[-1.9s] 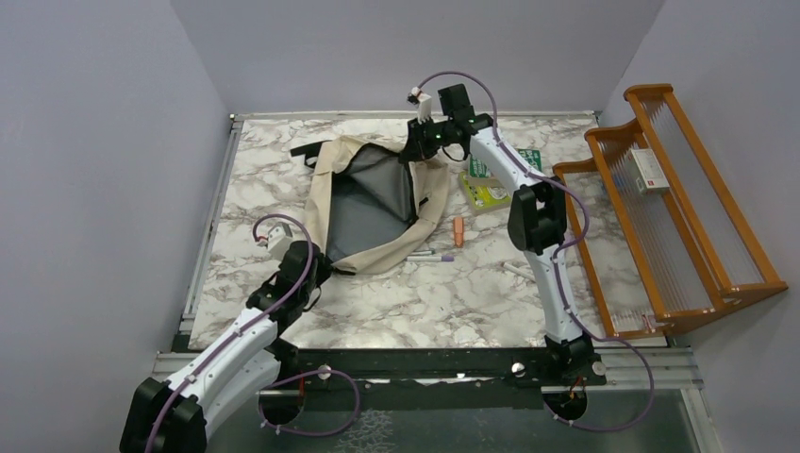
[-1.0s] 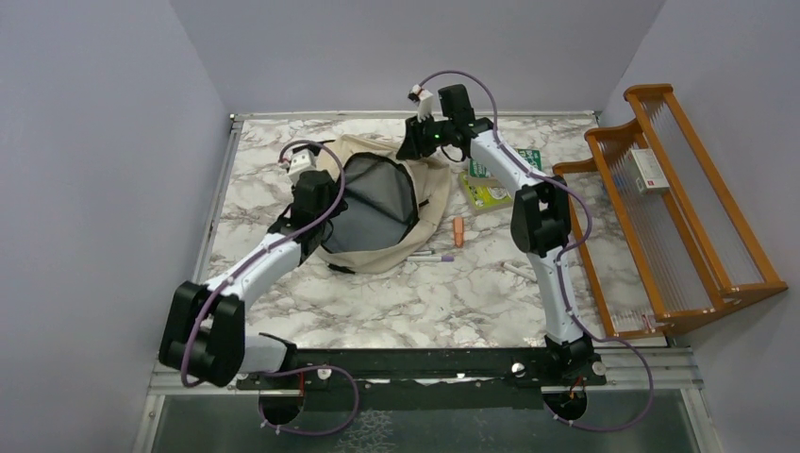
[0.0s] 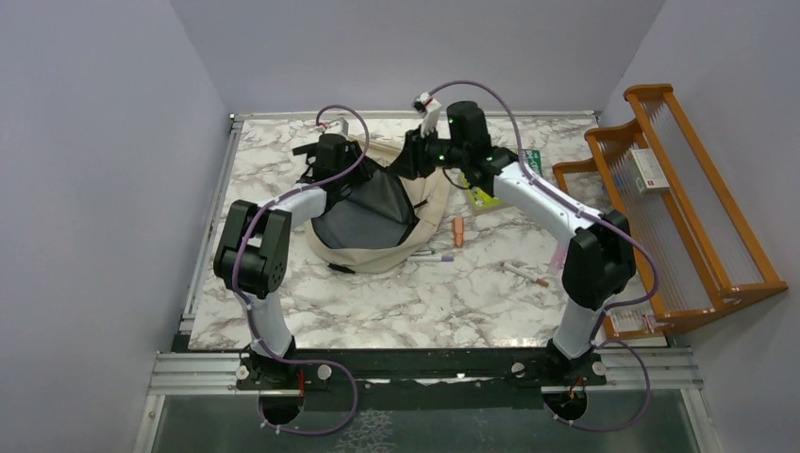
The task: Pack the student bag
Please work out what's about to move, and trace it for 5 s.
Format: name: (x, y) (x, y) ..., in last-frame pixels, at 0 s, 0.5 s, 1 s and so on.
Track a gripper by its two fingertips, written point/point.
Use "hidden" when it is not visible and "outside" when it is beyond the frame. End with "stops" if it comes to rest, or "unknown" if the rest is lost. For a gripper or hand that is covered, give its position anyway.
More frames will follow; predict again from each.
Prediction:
beige backpack with grey lining: (376, 205) (376, 205) (375, 205) (375, 205) (375, 203) (375, 203) (374, 203) (359, 192) stops
thin white pen with green tip: (414, 253) (414, 253) (414, 253) (414, 253) (414, 253) (414, 253) (414, 253) (401, 247) stops
robot's left gripper: (364, 170)/(372, 168) (363, 173)/(370, 171) (348, 158)/(356, 157) (343, 157)/(352, 157) (322, 150)/(344, 150) (324, 179)/(345, 179) (337, 180)/(340, 180) (326, 155)/(326, 155) (317, 155)/(318, 155) (305, 158)/(325, 154) (296, 152)/(315, 147)
robot's right gripper: (389, 170)/(395, 166) (395, 201)/(400, 200) (421, 185)/(427, 184) (418, 191)/(425, 189) (411, 183)/(419, 181) (409, 190)/(417, 189) (410, 194)/(418, 193) (414, 201)/(422, 200) (419, 206)/(427, 205) (426, 196)/(436, 195) (446, 184)/(462, 184)

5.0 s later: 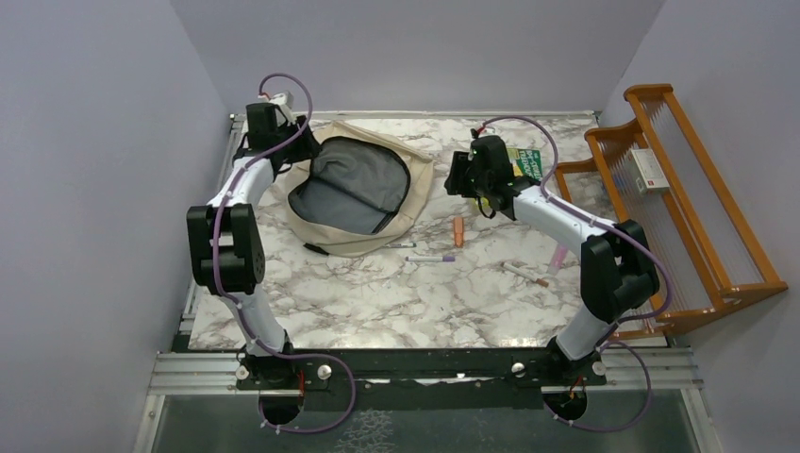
green Treehouse paperback: (506, 165) (506, 165) (506, 165) (506, 165) (506, 165) (505, 165) (501, 164) (495, 159) (490, 152) (483, 122) (432, 147)
robot's left gripper: (305, 151)/(321, 148) (350, 161)/(366, 160) (373, 152)/(391, 150) (422, 119)/(444, 117) (453, 142)/(475, 137) (457, 161)/(478, 155) (466, 167)/(483, 161) (465, 164)/(470, 162) (463, 148)/(467, 147) (454, 114)/(457, 114) (393, 139)/(396, 140)
robot's right gripper: (449, 183)/(465, 184) (487, 178)/(510, 185) (512, 162)/(537, 173) (524, 155)/(551, 167) (524, 162)/(550, 172) (517, 163)/(542, 172) (510, 164)/(530, 170) (509, 164)/(529, 169) (517, 141)/(540, 148) (522, 138)/(546, 146) (493, 152)/(506, 150)

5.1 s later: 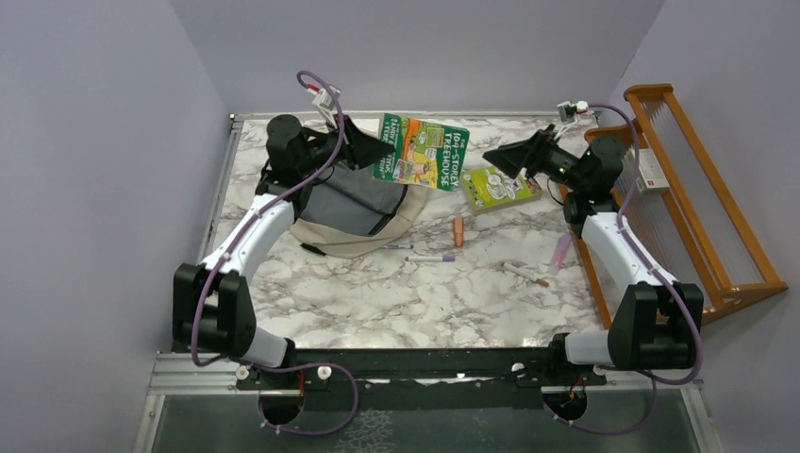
green Treehouse paperback: (421, 153) (425, 157) (428, 159) (425, 163) (422, 168) (422, 167) (421, 166) (410, 158) (386, 146) (333, 160) (284, 172)
robot's left gripper: (390, 144)/(393, 145) (388, 151)/(390, 154) (391, 149)/(392, 152) (390, 150)/(394, 159) (393, 169)/(395, 179) (393, 174)/(395, 181) (395, 176)/(397, 180) (394, 173)/(395, 175) (367, 157)/(369, 157) (324, 165)/(329, 163) (274, 183)/(280, 180)
robot's right gripper: (485, 154)/(496, 148) (453, 162)/(460, 151) (449, 165)/(449, 160) (448, 167)/(446, 164) (449, 169)/(447, 166) (447, 167)/(445, 164) (447, 167)/(445, 164) (446, 160)/(446, 152) (460, 150)/(476, 144) (423, 164)/(441, 156) (351, 184)/(369, 165)

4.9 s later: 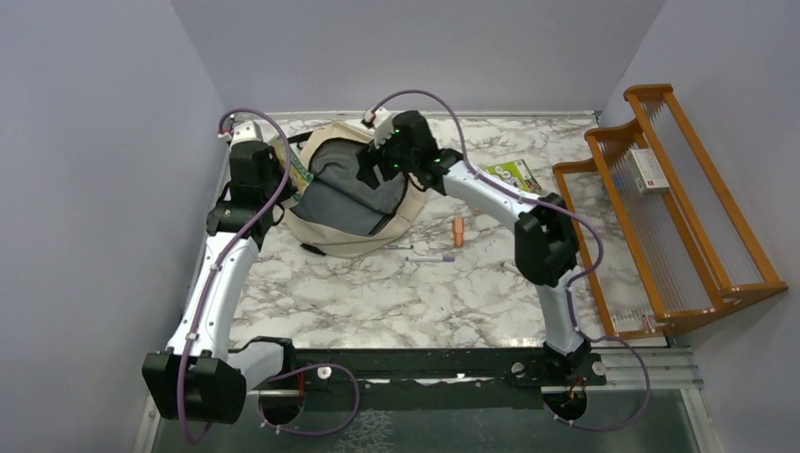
beige backpack with grey lining: (356, 189) (356, 189) (356, 189) (357, 187) (359, 185) (358, 186) (358, 186) (359, 185) (359, 183) (360, 180) (364, 174)
robot's right gripper: (358, 177)/(375, 160) (353, 197)/(368, 176) (348, 202)/(361, 180) (352, 196)/(357, 186) (354, 183)/(354, 183) (349, 174)/(357, 163) (360, 197)/(370, 175) (366, 205)/(375, 183) (371, 194)/(380, 174) (371, 194)/(378, 174) (376, 183)/(377, 180)

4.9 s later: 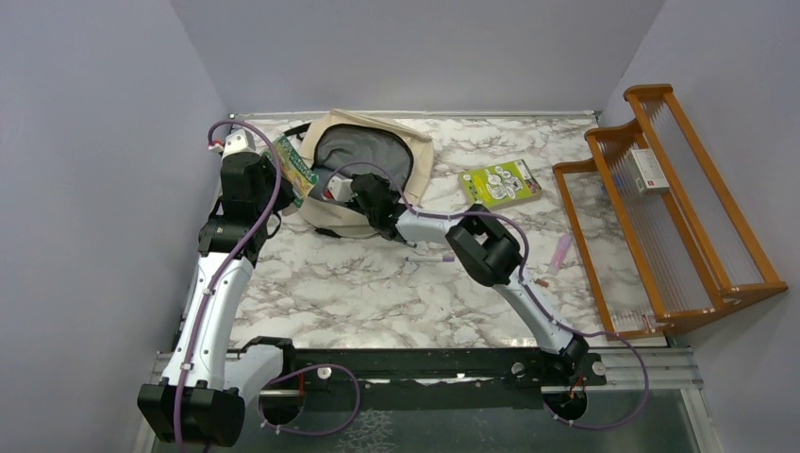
green Treehouse paperback: (290, 170) (290, 170) (304, 175) (324, 185) (332, 183) (336, 193) (339, 184) (340, 169) (348, 162) (355, 164) (354, 169)
robot's left gripper: (282, 186)/(288, 183) (281, 186)/(287, 183) (295, 191)/(301, 188) (320, 196)/(323, 192) (328, 192)/(330, 187) (331, 203)/(332, 198) (337, 191)/(338, 186) (343, 170)/(343, 166) (362, 154)/(363, 150) (370, 160)/(372, 153) (355, 168)/(362, 149)
robot's right gripper: (374, 184)/(377, 176) (376, 178)/(376, 178) (373, 172)/(373, 172) (373, 164)/(373, 164) stops

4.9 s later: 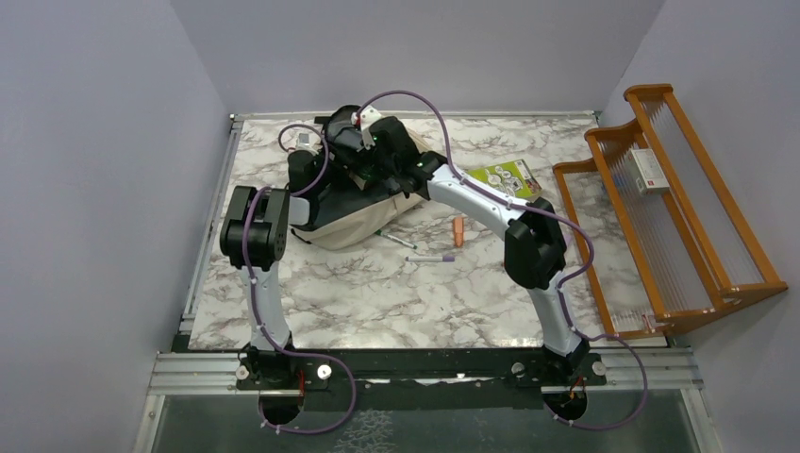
lime green book: (501, 185) (501, 185) (501, 185) (501, 185) (501, 185) (501, 185) (501, 185) (501, 185) (500, 186) (494, 192) (488, 198)
robot's left gripper: (359, 167)/(365, 150) (353, 177)/(360, 159) (370, 165)/(378, 150) (347, 180)/(367, 160) (325, 190)/(348, 171) (316, 187)/(340, 171) (348, 184)/(375, 178) (356, 182)/(382, 179) (357, 183)/(383, 181) (370, 188)/(396, 190) (379, 194)/(405, 198)
robot's right gripper: (375, 162)/(375, 162) (377, 163)/(377, 163) (379, 162)/(379, 162) (379, 163)/(379, 163) (373, 171)/(376, 169) (381, 200)/(393, 188) (471, 162)/(491, 162) (501, 153)/(525, 159) (511, 148)/(535, 157) (502, 159)/(525, 166) (485, 169)/(506, 170)

